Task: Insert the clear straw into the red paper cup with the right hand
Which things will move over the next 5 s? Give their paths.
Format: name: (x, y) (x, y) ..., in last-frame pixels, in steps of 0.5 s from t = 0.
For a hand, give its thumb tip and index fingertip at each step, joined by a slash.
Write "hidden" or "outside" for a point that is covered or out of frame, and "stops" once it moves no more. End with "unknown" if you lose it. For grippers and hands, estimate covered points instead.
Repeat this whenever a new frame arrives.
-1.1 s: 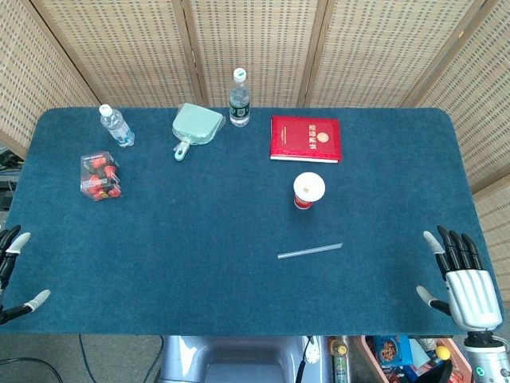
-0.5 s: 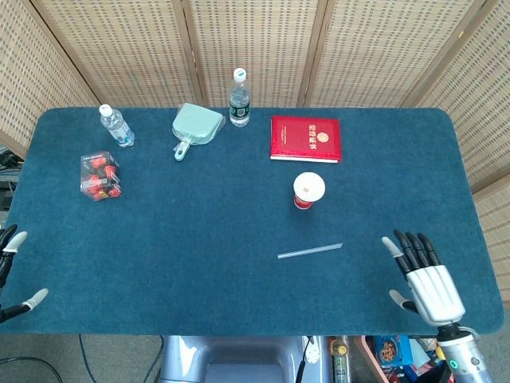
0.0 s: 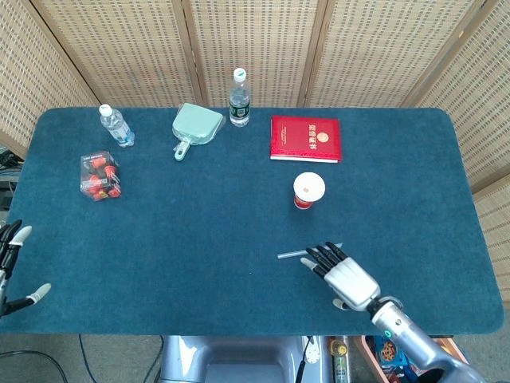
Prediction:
clear straw: (310, 251) (310, 251) (310, 251) (310, 251) (310, 250) (309, 249) (305, 245) (300, 223) (297, 186) (289, 164) (293, 164)
left robot hand: (50, 285)/(31, 227) (51, 279)/(32, 221) (50, 276)/(32, 218) (51, 276)/(33, 218) (53, 276)/(36, 219) (53, 277)/(37, 219) (53, 277)/(36, 218) (51, 274)/(32, 216) (48, 271)/(28, 213) stops
right robot hand: (334, 301)/(301, 259) (302, 277)/(280, 248) (287, 265)/(277, 250) (288, 260)/(280, 251) (291, 257)/(286, 251) (295, 255)/(291, 251) (291, 252)/(288, 247) (285, 227)/(283, 221) (287, 182)/(288, 174) (283, 158)/(286, 151) (288, 159)/(290, 152)

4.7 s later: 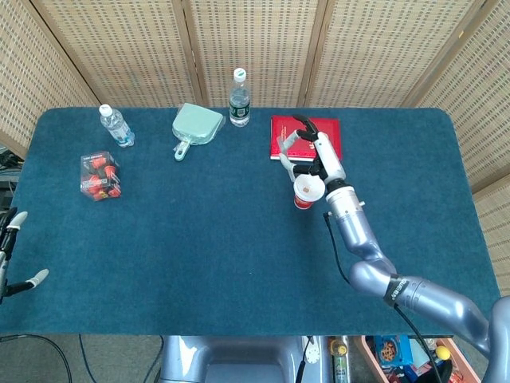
clear straw: (286, 160) (298, 166) (302, 167) (303, 167) (302, 168) (300, 169) (297, 169) (295, 172) (299, 178) (303, 184) (304, 188)
right robot hand: (280, 155)/(284, 148) (292, 161)/(295, 154) (297, 163)/(300, 156) (298, 163)/(300, 157) (297, 164)/(299, 158) (294, 165)/(296, 158) (290, 165)/(293, 159) (288, 167)/(291, 160) (292, 171)/(295, 164) (296, 178)/(298, 172) (297, 183)/(299, 176)

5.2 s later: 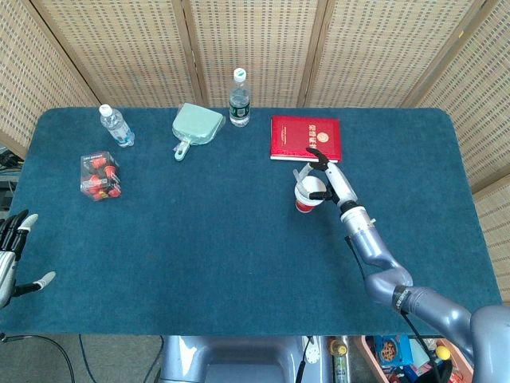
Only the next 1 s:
right robot hand: (297, 184)/(300, 178) (293, 195)/(294, 158) (326, 226)/(320, 168)

